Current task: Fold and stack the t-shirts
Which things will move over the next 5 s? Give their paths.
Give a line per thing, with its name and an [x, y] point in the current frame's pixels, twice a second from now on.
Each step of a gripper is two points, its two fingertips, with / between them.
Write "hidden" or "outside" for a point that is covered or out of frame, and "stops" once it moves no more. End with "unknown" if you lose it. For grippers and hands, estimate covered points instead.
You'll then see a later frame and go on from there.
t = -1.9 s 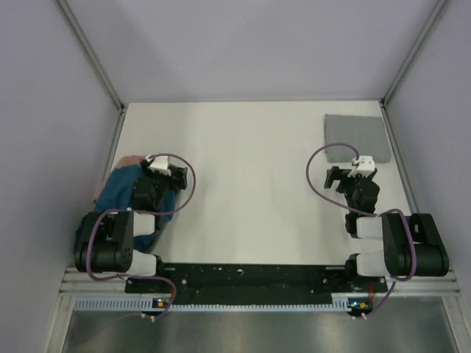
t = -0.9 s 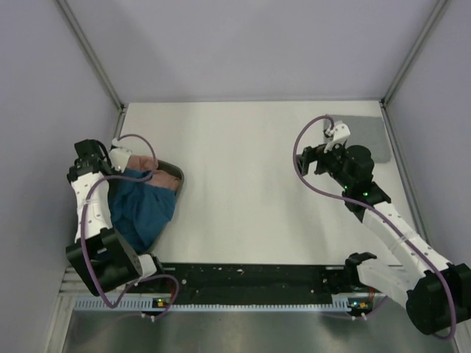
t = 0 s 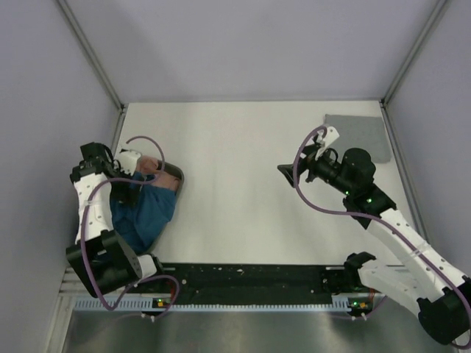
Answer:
blue t-shirt: [134, 210] [127, 188] [201, 165] [233, 159] [234, 160] [232, 163] [250, 172] [257, 176] [255, 176] [261, 174] [264, 186]
pink t-shirt: [137, 187] [137, 187] [135, 187] [136, 188] [130, 192] [118, 194] [116, 194] stops
dark grey laundry bin: [134, 208] [134, 208] [134, 208] [134, 208] [129, 209] [121, 210] [119, 209] stops
robot's left gripper: [112, 193]/[136, 203] [97, 145]/[97, 145] [216, 108]/[231, 135] [198, 152]/[209, 173] [176, 166]/[187, 179] [152, 162]/[167, 173] [172, 145]/[187, 159] [205, 179]/[212, 195] [201, 190]/[207, 208] [206, 168]/[213, 184] [227, 173]/[230, 186]
robot's right gripper: [278, 165]/[299, 148] [279, 164]/[300, 147] [283, 148]/[308, 139] [277, 165]/[301, 157] [264, 175]/[283, 168] [274, 177]/[275, 177] [300, 139]/[308, 138] [316, 189]/[335, 192] [308, 193]/[309, 193] [319, 142]/[319, 142] [318, 167]/[318, 167]

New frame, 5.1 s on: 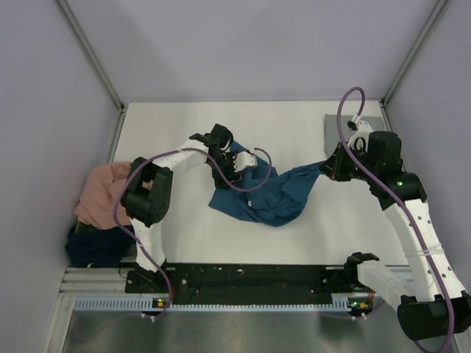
blue t-shirt: [265, 190] [265, 187] [259, 173] [240, 144] [242, 105] [247, 97] [257, 142] [250, 172] [250, 165] stops
robot's left gripper: [227, 176]/[229, 189] [225, 190]/[225, 190] [193, 149]/[193, 149] [107, 121]/[107, 121] [133, 60]/[133, 60] [131, 41]/[131, 41] [161, 168]/[161, 168] [161, 192]/[161, 192] [160, 181]/[160, 181] [158, 178]/[158, 178] [151, 159]/[162, 167]
robot's right gripper: [319, 167]/[320, 167] [321, 166]/[321, 166] [333, 146]/[333, 146] [353, 138]/[354, 138] [331, 43]/[332, 43] [366, 32]/[366, 32] [320, 187]/[320, 187] [315, 199]/[315, 199] [307, 168]/[307, 168] [308, 160]/[309, 161] [321, 155]/[339, 158]

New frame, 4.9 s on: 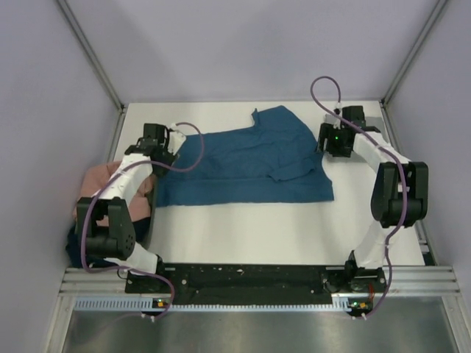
blue t-shirt: [250, 163] [250, 163] [254, 167] [260, 182] [263, 197] [263, 200] [263, 200] [263, 202] [260, 208] [260, 216] [260, 218]
robot's left gripper: [150, 165]/[161, 173] [176, 178]/[183, 189] [174, 201]/[177, 216] [172, 212]/[172, 212] [161, 165]/[171, 189] [167, 142]/[183, 155] [168, 156]/[175, 172] [175, 169]/[175, 169] [173, 173]/[173, 173] [170, 209]/[170, 209] [165, 199]/[169, 213]
robot's right gripper: [316, 152]/[332, 155] [324, 198]/[330, 200] [338, 198]/[339, 198] [351, 216]/[351, 216] [346, 167]/[377, 175] [302, 118]/[321, 120] [293, 140]/[301, 139] [298, 143]/[298, 143] [313, 165]/[314, 165] [324, 205]/[325, 205] [318, 217]/[335, 219]

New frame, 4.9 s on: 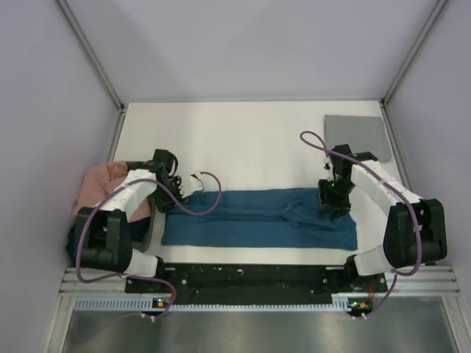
blue t-shirt: [260, 218] [260, 218] [260, 218] [248, 210] [251, 197] [252, 192] [251, 192] [261, 177] stops
robot's left gripper: [166, 203]/[168, 211] [176, 178]/[179, 185] [176, 195]/[177, 195] [170, 216]/[170, 216] [189, 237]/[189, 237] [185, 217]/[188, 230] [189, 227]/[190, 230] [216, 242]/[214, 253] [232, 223]/[224, 247] [231, 241]/[223, 257] [229, 247]/[229, 247]
robot's right gripper: [320, 217]/[331, 219] [336, 181]/[354, 187] [332, 193]/[332, 193] [295, 157]/[296, 157] [269, 121]/[275, 123] [290, 112]/[308, 116] [307, 151]/[312, 153] [284, 119]/[286, 120] [293, 124]/[312, 121] [284, 255]/[280, 234] [279, 248]/[279, 247]

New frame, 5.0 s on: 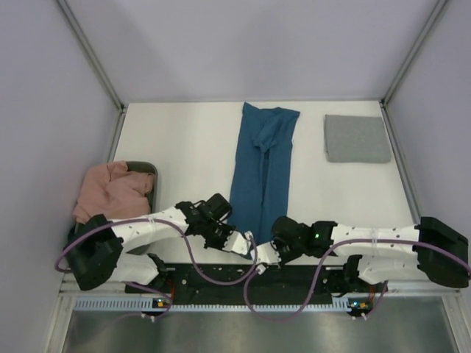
blue t-shirt: [262, 179] [263, 169] [263, 162] [263, 161] [263, 160] [263, 160] [267, 174] [264, 212] [272, 210] [275, 203] [286, 190]
robot's left gripper: [228, 249]/[228, 249] [237, 200]/[237, 200] [240, 167]/[240, 167] [237, 151]/[242, 160] [236, 167]/[237, 184] [237, 194]/[234, 210] [232, 205]/[232, 205] [221, 215]/[221, 215] [252, 179]/[252, 179] [259, 173]/[259, 173] [256, 148]/[264, 158]
robot's right gripper: [279, 250]/[279, 250] [284, 206]/[284, 205] [283, 176]/[284, 175] [284, 168]/[287, 159] [276, 193]/[278, 177] [278, 212]/[278, 198] [280, 217]/[280, 217] [282, 231]/[282, 230] [306, 201]/[306, 201] [307, 195]/[308, 195] [314, 176]/[320, 173]

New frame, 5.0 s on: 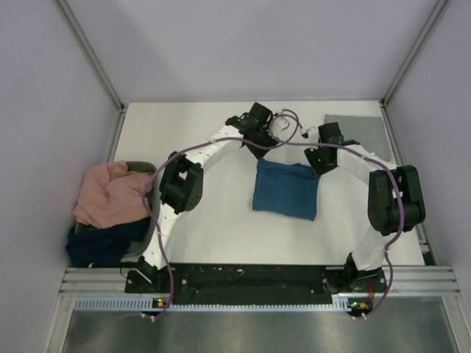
blue t-shirt: [286, 189] [286, 189] [285, 185] [287, 176] [289, 176] [291, 178] [290, 177] [290, 177] [290, 177] [290, 176] [295, 168]
robot's left gripper: [255, 146]/[263, 156] [271, 156]/[271, 156] [268, 162]/[268, 162] [262, 150]/[262, 150] [273, 161]/[273, 161] [268, 196]/[268, 196] [266, 194]/[266, 194] [266, 194]/[266, 194] [266, 194]/[266, 194] [266, 194]/[267, 195] [260, 185]/[266, 196]
robot's right gripper: [315, 173]/[321, 171] [308, 169]/[309, 169] [300, 174]/[300, 174] [299, 160]/[299, 160] [312, 164]/[313, 164] [311, 193]/[311, 193] [310, 151]/[310, 151] [310, 154]/[310, 154] [317, 148]/[328, 151] [306, 175]/[314, 179] [305, 174]/[306, 175]

